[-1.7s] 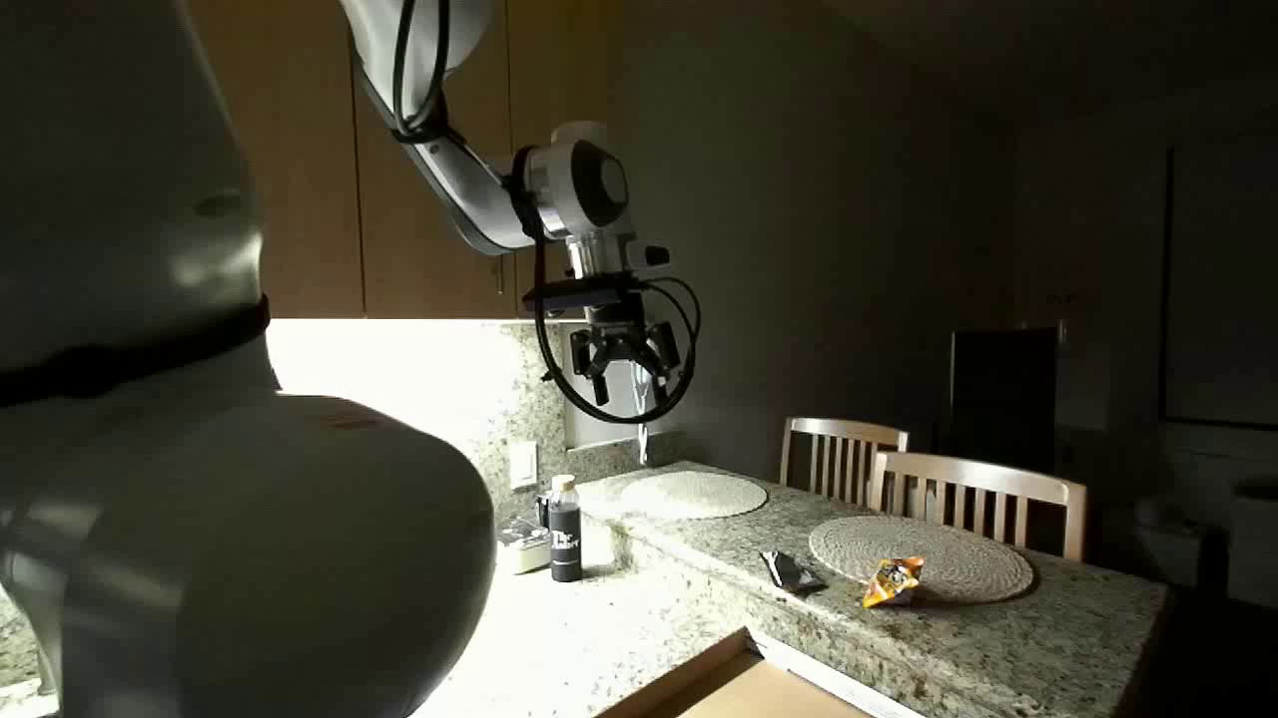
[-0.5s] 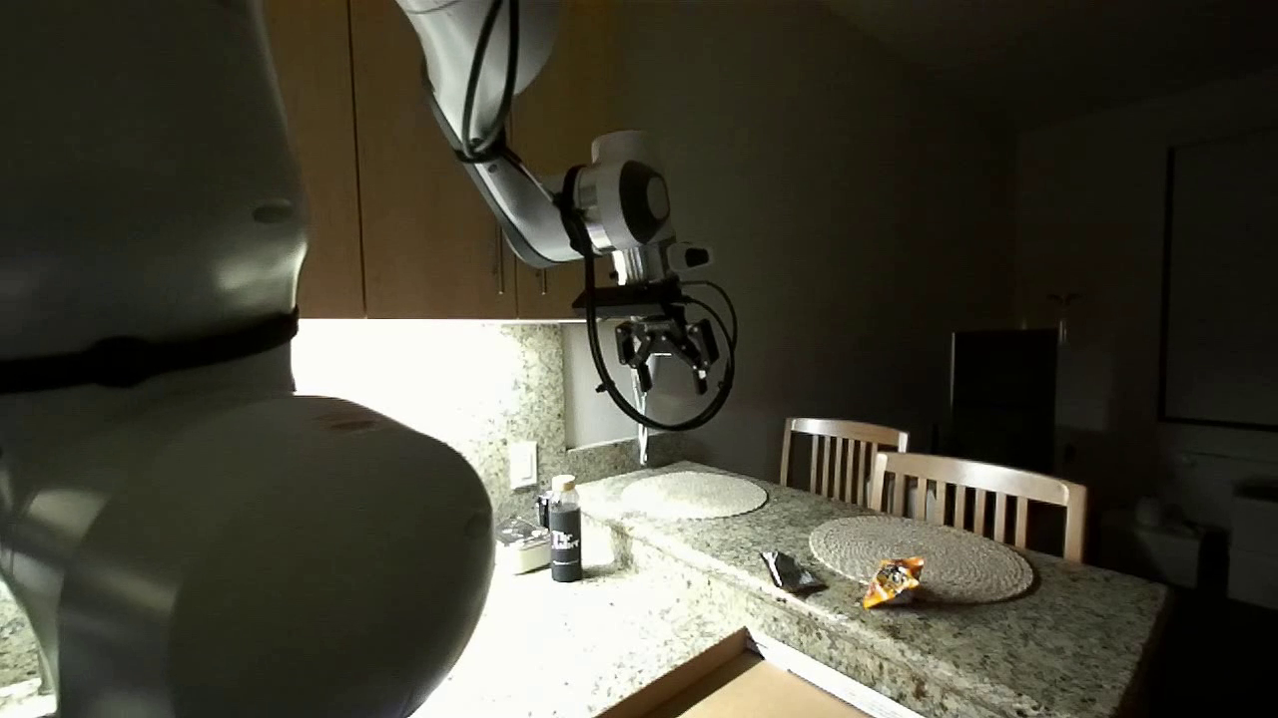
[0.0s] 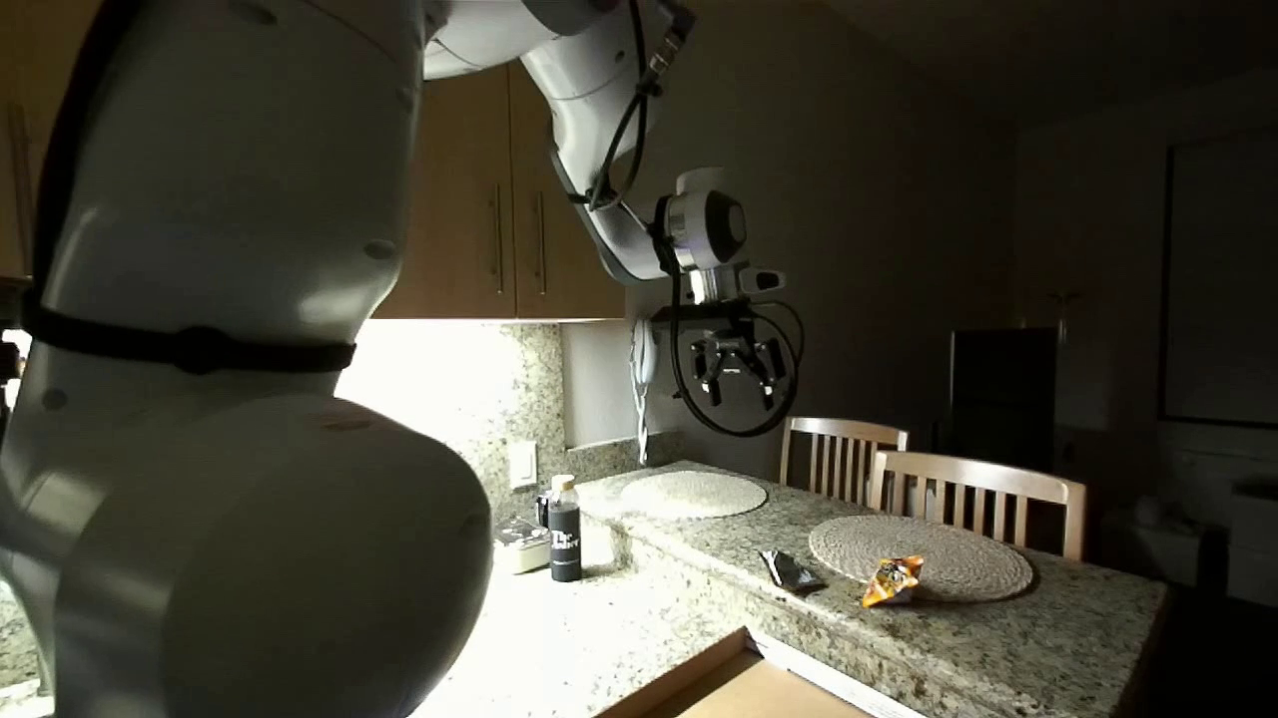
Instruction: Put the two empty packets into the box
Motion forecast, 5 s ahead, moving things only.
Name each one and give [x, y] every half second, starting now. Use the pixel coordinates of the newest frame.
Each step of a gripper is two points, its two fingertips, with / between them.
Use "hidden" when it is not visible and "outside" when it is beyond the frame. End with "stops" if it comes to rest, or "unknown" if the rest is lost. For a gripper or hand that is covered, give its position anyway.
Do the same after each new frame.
gripper: [766, 410]/[719, 406] [764, 409]/[717, 405] [768, 445]/[723, 439] [779, 491]/[740, 480] [786, 506]/[750, 494] [786, 532]/[750, 522] [786, 542]/[749, 533] [783, 563]/[746, 555] [777, 576]/[754, 571] [769, 575]/[763, 574] [777, 578]/[752, 574]

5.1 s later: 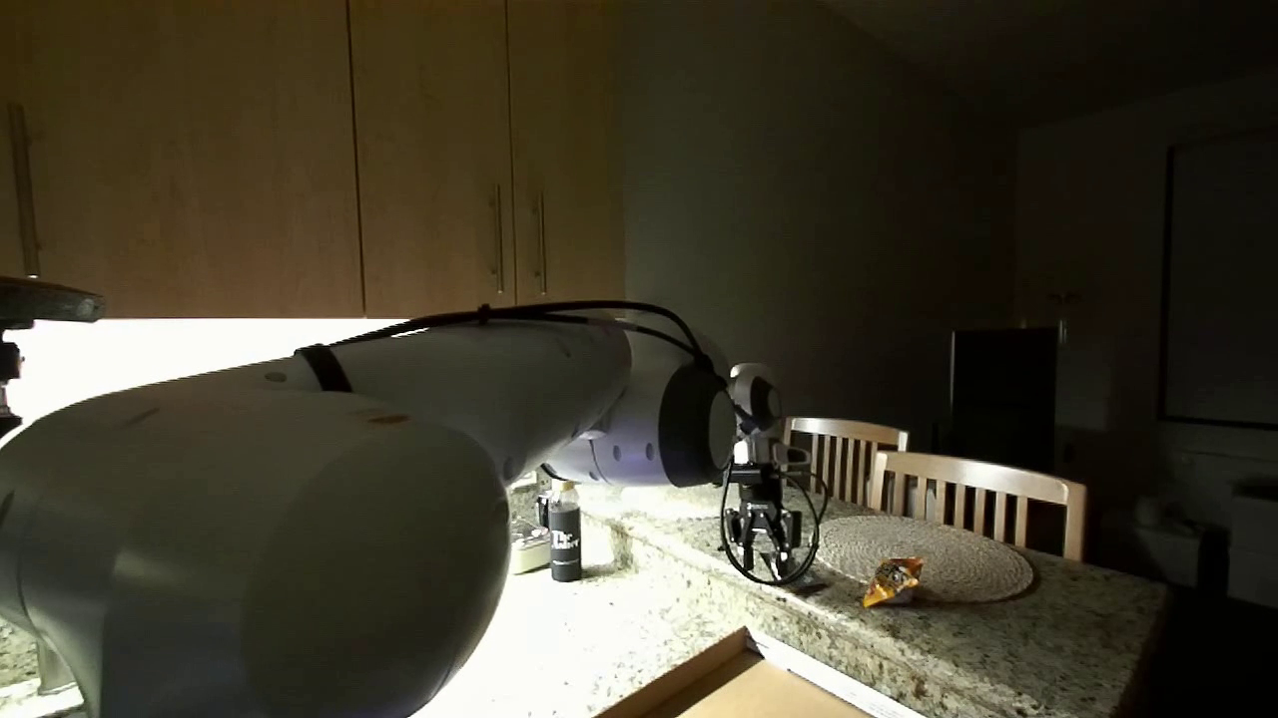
black and silver packet: [795, 576] [793, 573] [797, 574] [776, 621] [756, 668] stops
gripper: [783, 575]/[753, 571] [799, 571]/[757, 566] [794, 575]/[770, 572] [789, 596]/[785, 596] [756, 622]/[737, 618] [758, 614]/[733, 602] [807, 546]/[786, 529] [850, 536]/[833, 519] [867, 546]/[851, 529] [876, 562]/[861, 544] [886, 574]/[877, 553]

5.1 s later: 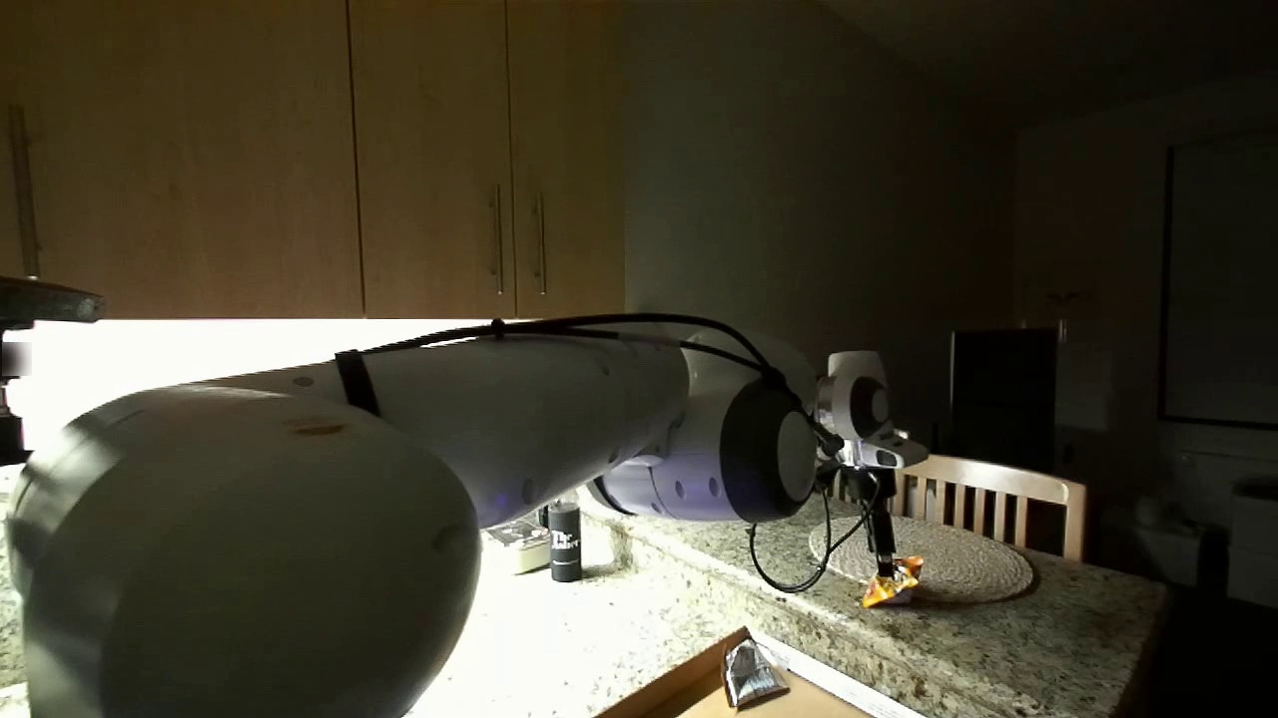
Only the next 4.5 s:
orange snack packet: [893, 582] [894, 588] [893, 604] [870, 642] [847, 680] [829, 710] stops
gripper: [888, 576]/[879, 554] [889, 598]/[886, 578] [886, 620]/[886, 612] [853, 630]/[849, 623] [813, 637]/[799, 636] [803, 608]/[802, 609] [854, 592]/[855, 580] [894, 560]/[888, 549] [916, 528]/[901, 510] [963, 530]/[934, 506]

